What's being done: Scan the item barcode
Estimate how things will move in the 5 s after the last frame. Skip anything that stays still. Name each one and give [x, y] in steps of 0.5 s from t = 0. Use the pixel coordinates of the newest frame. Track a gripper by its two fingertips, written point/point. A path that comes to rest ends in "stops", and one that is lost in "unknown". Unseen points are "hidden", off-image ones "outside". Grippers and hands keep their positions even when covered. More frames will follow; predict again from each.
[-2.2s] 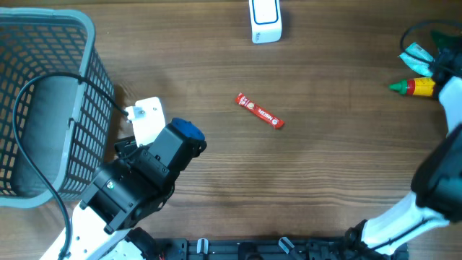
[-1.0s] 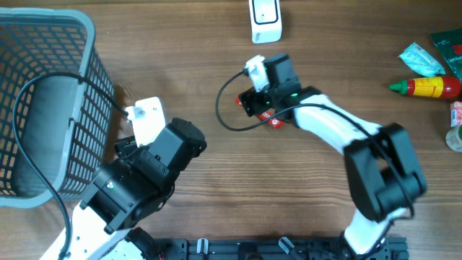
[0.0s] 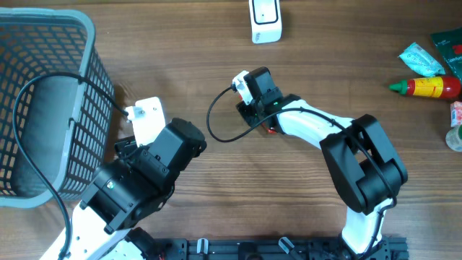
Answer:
red Nescafe stick sachet: [258, 113] [256, 112] [268, 113] [275, 109] [282, 112] stops
robot's right gripper: [242, 109]/[253, 100] [247, 103]/[248, 102] [261, 95]/[262, 95] [274, 98]/[277, 98] [281, 101]/[293, 101] [283, 94]/[284, 94] [277, 101]/[277, 101] [278, 101]/[279, 101] [271, 93]/[281, 103] [278, 93]/[279, 93] [279, 94]/[279, 94]

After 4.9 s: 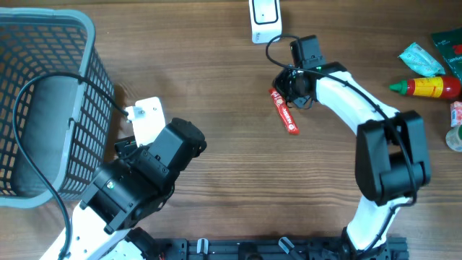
red Nescafe stick sachet: [284, 111] [284, 112] [285, 114] [290, 117] [291, 119] [290, 118] [287, 115] [264, 109] [257, 100] [257, 93] [257, 89]
robot's right gripper: [279, 91]/[280, 91] [274, 94]/[274, 95] [272, 96]/[281, 103] [271, 90]/[292, 102] [283, 112]/[313, 112] [284, 132]/[306, 126] [291, 128]/[291, 128] [263, 124]/[263, 124] [261, 113]/[261, 113] [260, 104]/[260, 104] [260, 105]/[260, 105]

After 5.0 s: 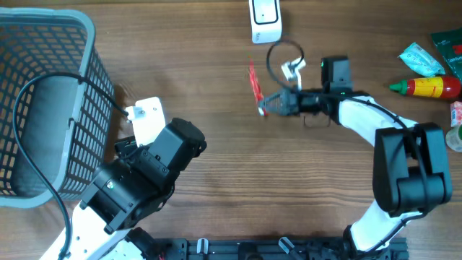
red Nescafe stick sachet: [257, 89] [270, 105] [272, 109] [270, 116] [265, 116] [262, 97] [261, 75] [267, 62] [268, 67] [273, 92] [276, 130]
robot's right gripper: [260, 105]/[260, 105] [272, 106]/[297, 108] [257, 112]/[280, 106] [272, 112]/[273, 112] [257, 116]/[257, 116] [261, 97]/[261, 97] [261, 76]/[261, 76] [269, 65]/[269, 65] [268, 68]/[268, 68] [270, 91]/[270, 91] [277, 138]/[277, 138]

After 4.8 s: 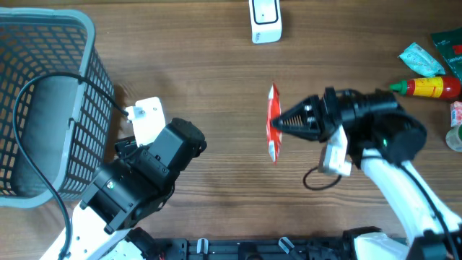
red Nescafe stick sachet: [274, 123] [279, 139] [272, 123] [275, 91] [274, 56] [266, 33] [270, 33] [337, 61] [410, 105] [428, 120] [428, 120]
robot's right gripper: [274, 127]/[274, 127] [278, 141]/[278, 141] [273, 126]/[273, 126] [273, 88]/[273, 88] [272, 58]/[272, 58] [267, 18]/[268, 18] [257, 24]/[257, 25] [323, 34]/[323, 34] [420, 103]/[420, 103] [448, 95]/[459, 116] [434, 51]/[456, 85]

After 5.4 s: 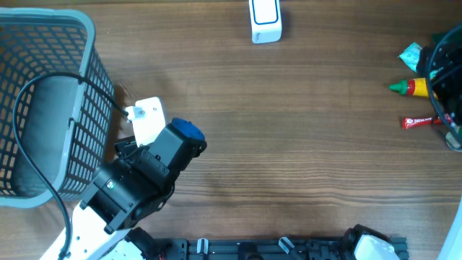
robot's left gripper: [137, 138]/[181, 128] [137, 138]/[181, 128] [137, 138]/[181, 128] [137, 138]/[181, 128] [137, 138]/[181, 128] [137, 138]/[181, 128] [137, 138]/[181, 128] [137, 138]/[181, 128] [138, 138]/[182, 128] [118, 112]/[155, 92] [124, 106]/[169, 111]
robot's right gripper: [425, 51]/[449, 84] [415, 64]/[440, 97] [394, 64]/[425, 89] [370, 102]/[408, 106] [349, 128]/[391, 122] [327, 135]/[366, 127] [325, 137]/[363, 130] stops

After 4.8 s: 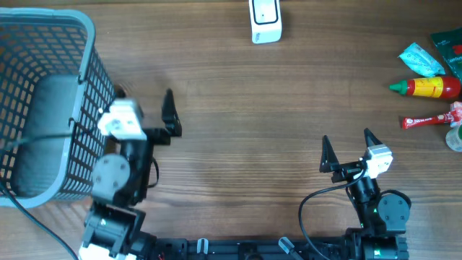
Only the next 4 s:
robot's left gripper: [124, 91]/[169, 91] [121, 123]/[163, 127] [131, 134]/[168, 138] stops

